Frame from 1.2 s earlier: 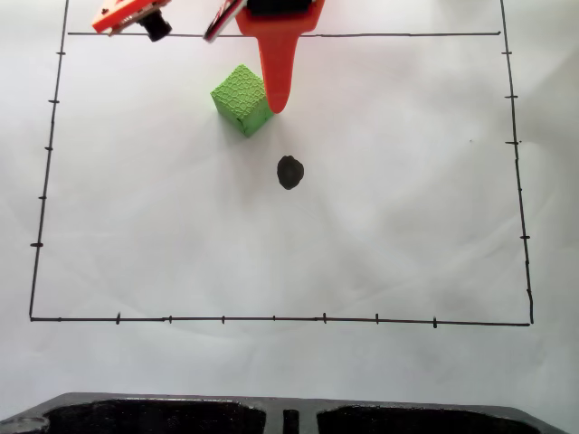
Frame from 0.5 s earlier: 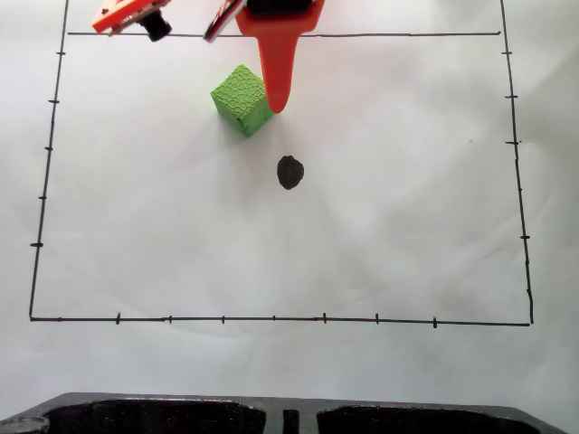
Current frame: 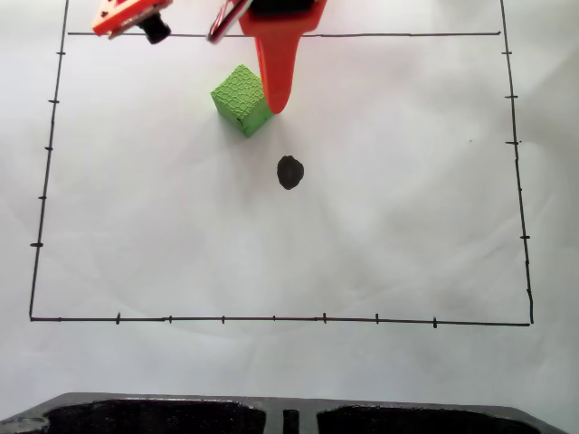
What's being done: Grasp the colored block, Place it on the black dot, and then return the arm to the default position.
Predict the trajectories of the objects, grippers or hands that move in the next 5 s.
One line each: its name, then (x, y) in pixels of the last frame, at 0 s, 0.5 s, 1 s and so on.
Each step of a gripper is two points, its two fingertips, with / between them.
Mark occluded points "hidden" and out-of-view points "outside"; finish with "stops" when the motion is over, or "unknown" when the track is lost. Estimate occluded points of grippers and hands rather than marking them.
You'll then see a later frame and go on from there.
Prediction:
orange robot gripper: (277, 111)/(273, 104) (275, 103)/(269, 97) (267, 63)/(260, 59) (241, 38)/(231, 31) (230, 60)/(201, 35) (252, 86)/(195, 40) (269, 104)/(204, 58) (281, 119)/(213, 75) (276, 128)/(214, 82) (265, 126)/(218, 85) (246, 120)/(223, 85)

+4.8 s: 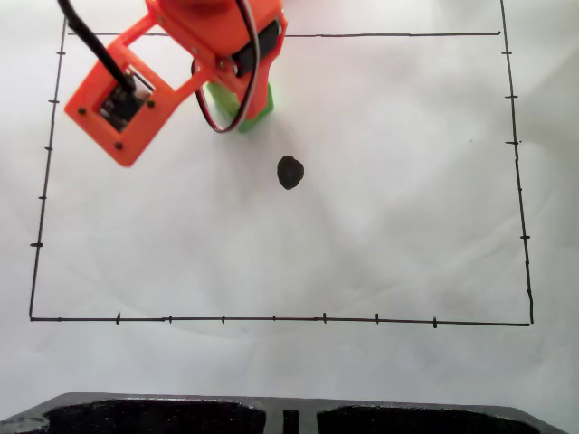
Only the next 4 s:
green foam cube: (240, 96) (245, 106) (276, 129) (280, 150) (285, 167) (291, 168) stops
orange robot gripper: (252, 118)/(220, 85) (246, 127)/(236, 89) (274, 154)/(273, 112) (278, 175)/(278, 134) (282, 194)/(283, 152) (287, 199)/(287, 150) (281, 178)/(276, 110) (253, 74)/(252, 0) (246, 45)/(248, 0)

